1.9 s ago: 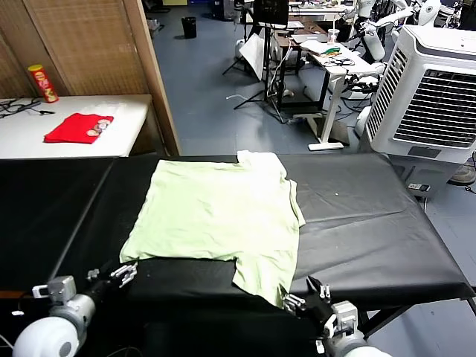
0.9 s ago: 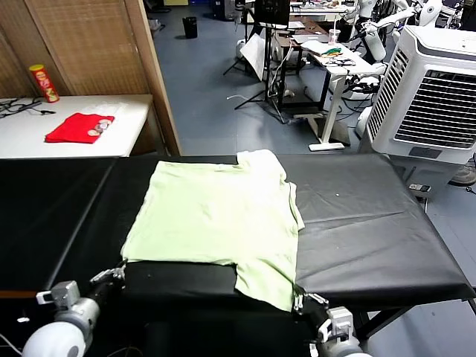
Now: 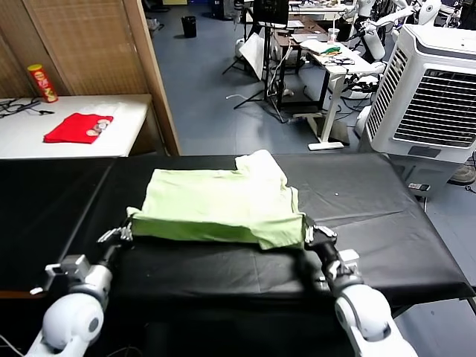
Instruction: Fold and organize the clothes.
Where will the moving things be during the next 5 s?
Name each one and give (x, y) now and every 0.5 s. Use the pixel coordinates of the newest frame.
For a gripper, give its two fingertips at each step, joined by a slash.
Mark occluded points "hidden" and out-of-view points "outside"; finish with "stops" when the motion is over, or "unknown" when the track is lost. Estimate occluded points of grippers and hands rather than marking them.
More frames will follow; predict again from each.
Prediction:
light green polo shirt: (222, 204) (222, 202) (222, 202) (224, 209) (228, 221) (229, 234) (225, 238) stops
robot's left gripper: (130, 216)/(132, 216) (131, 211)/(137, 210) (121, 229)/(147, 226) (133, 236)/(145, 234) (137, 245)/(140, 245) (129, 278)/(132, 278) (115, 243)/(145, 243) (131, 195)/(157, 193) (143, 196)/(166, 194) (148, 199)/(159, 198) (149, 194)/(151, 194)
robot's right gripper: (300, 209)/(298, 209) (304, 207)/(289, 211) (307, 229)/(284, 236) (295, 236)/(293, 237) (312, 258)/(310, 258) (326, 276)/(310, 281) (336, 221)/(306, 229) (309, 180)/(285, 184) (290, 177)/(269, 180) (276, 176)/(274, 176) (282, 167)/(280, 168)

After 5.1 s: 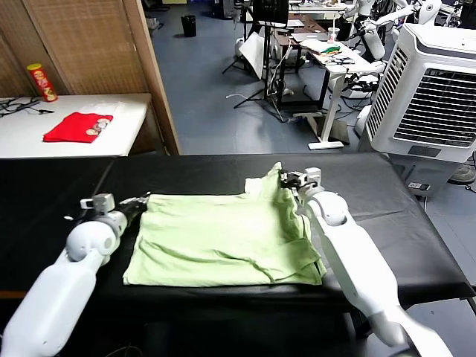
light green polo shirt: (226, 237) (223, 239) (224, 247) (225, 255) (225, 255) (225, 255) (225, 255) (225, 255) (225, 255) (222, 253) (178, 249)
robot's left gripper: (146, 193)/(148, 193) (133, 199)/(136, 199) (128, 228)/(131, 229) (128, 250)/(133, 250) (118, 242)/(146, 240) (129, 236)/(151, 232) (132, 230)/(134, 230) (122, 233)/(141, 230) (127, 257)/(151, 252) (141, 255)/(144, 255) (81, 236)/(85, 236)
robot's right gripper: (284, 168)/(283, 168) (305, 194)/(303, 194) (307, 225)/(305, 226) (312, 241)/(302, 244) (321, 216)/(294, 223) (302, 211)/(284, 215) (296, 216)/(294, 216) (306, 215)/(289, 218) (315, 214)/(288, 220) (313, 212)/(285, 218) (311, 214)/(283, 219)

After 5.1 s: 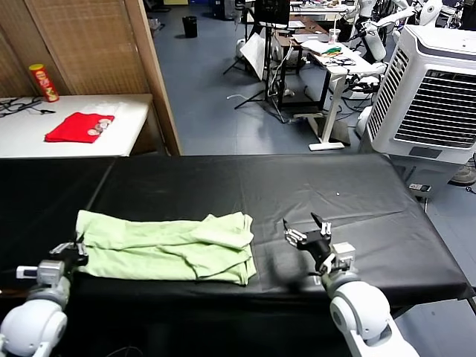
light green polo shirt: (167, 248) (185, 248) (203, 248) (210, 248) (209, 249) (209, 249) (191, 244) (160, 236) (126, 226) (158, 223) (190, 235)
robot's left gripper: (83, 235)/(86, 235) (178, 239)/(180, 239) (224, 235)/(226, 235) (219, 232)/(239, 229) (158, 234)/(182, 230) (156, 245)/(176, 235) (169, 246)/(171, 244) (115, 218)/(118, 218) (107, 202)/(110, 202) (189, 215)/(192, 215) (219, 215)/(244, 220)
robot's right gripper: (310, 215)/(283, 221) (316, 219)/(288, 225) (315, 222)/(287, 227) (297, 222)/(270, 230) (271, 224)/(247, 238) (275, 213)/(248, 225) (278, 209)/(251, 221) (287, 208)/(259, 219) (288, 211)/(259, 222) (290, 224)/(261, 234) (273, 237)/(246, 246)

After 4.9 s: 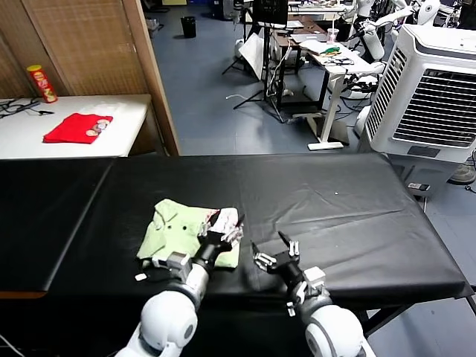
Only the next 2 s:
light green polo shirt: (190, 235) (192, 235) (203, 234) (216, 233) (224, 233)
robot's left gripper: (221, 215)/(239, 218) (199, 216)/(226, 221) (169, 214)/(198, 218) (154, 228)/(184, 231) (130, 271)/(161, 273)
robot's right gripper: (278, 233)/(251, 243) (248, 246)/(225, 251) (244, 239)/(241, 240) (300, 218)/(277, 227) (335, 271)/(302, 277)

